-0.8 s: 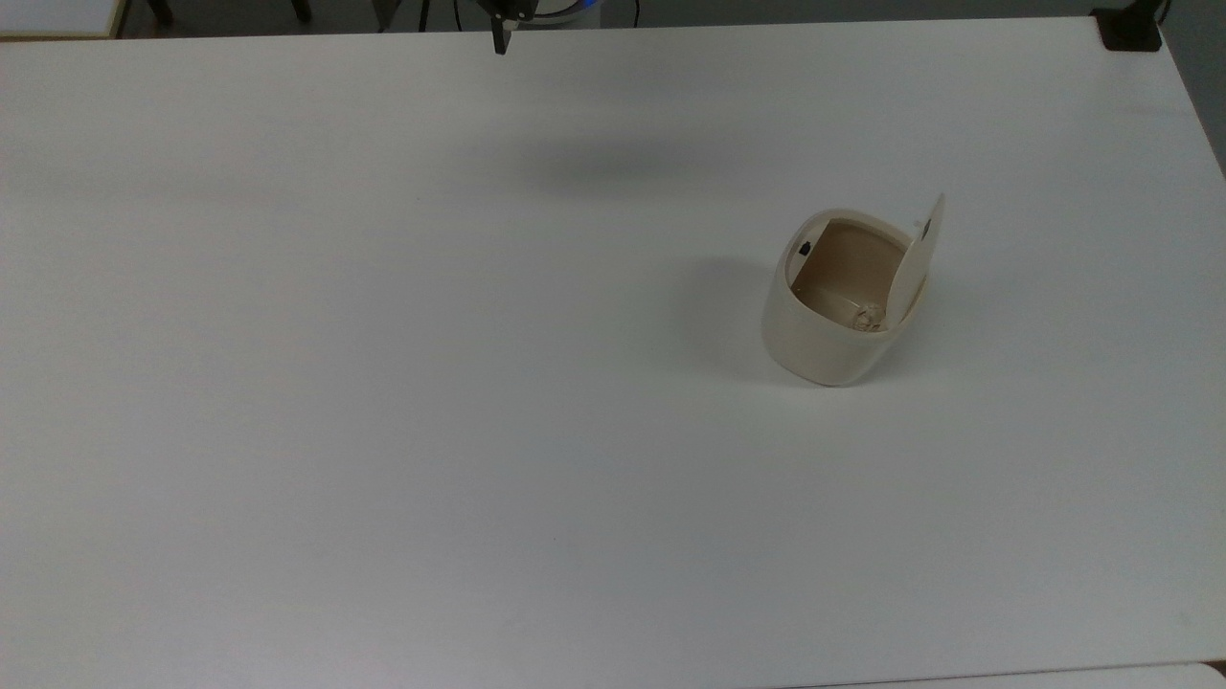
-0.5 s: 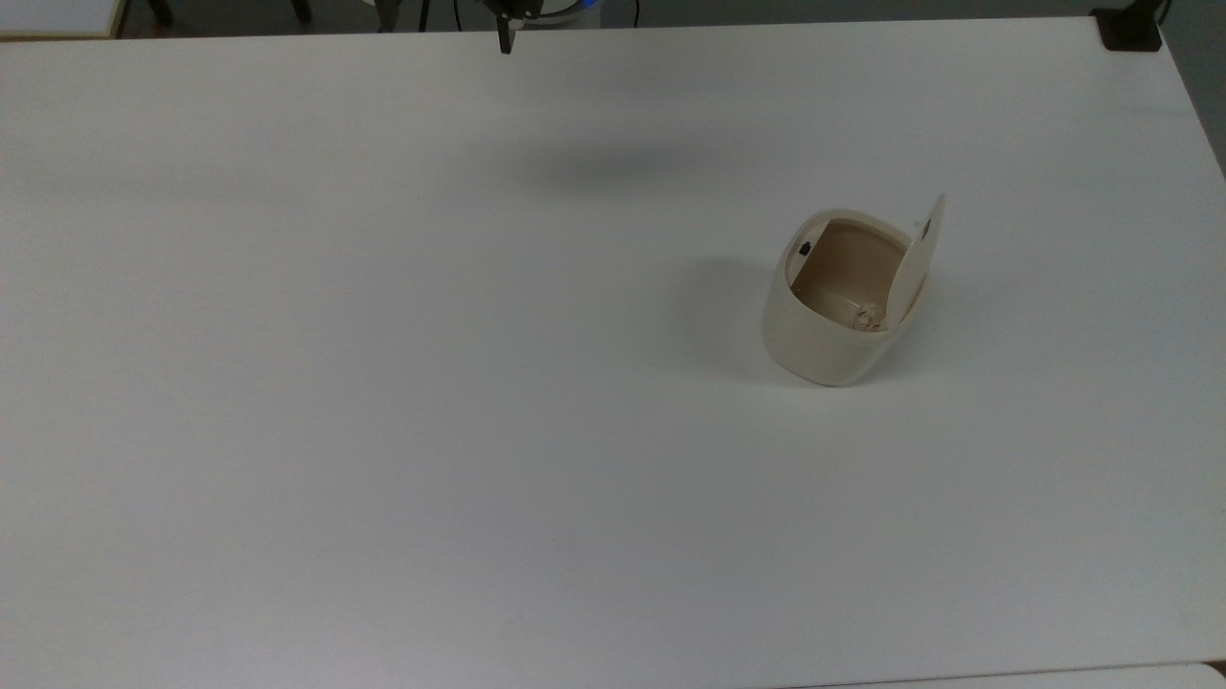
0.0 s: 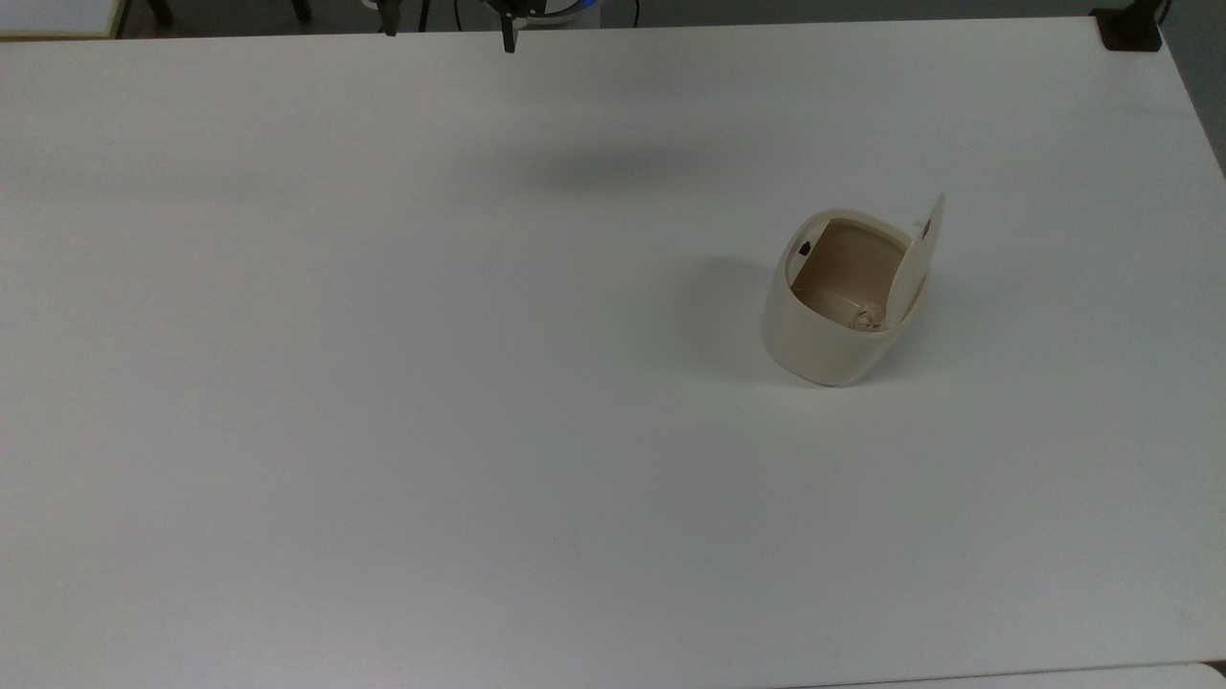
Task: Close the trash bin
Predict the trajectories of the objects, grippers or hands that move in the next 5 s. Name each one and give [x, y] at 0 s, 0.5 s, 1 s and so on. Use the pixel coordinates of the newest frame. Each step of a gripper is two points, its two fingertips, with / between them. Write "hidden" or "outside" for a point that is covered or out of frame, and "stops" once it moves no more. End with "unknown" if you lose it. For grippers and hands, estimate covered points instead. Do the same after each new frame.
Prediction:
beige trash bin lid: [914, 264] [914, 264] [914, 264] [914, 264] [914, 264] [908, 265] [889, 268] [858, 268] stops
gripper: [402, 26]/[509, 42] [445, 82]/[545, 65] [651, 131]/[660, 123] [822, 153]/[822, 153] [947, 203]/[947, 203] [940, 240]/[941, 240] [903, 228]/[904, 227] [851, 244]/[852, 243] [845, 248]/[845, 247] [845, 248]/[845, 247] [813, 232]/[825, 220]

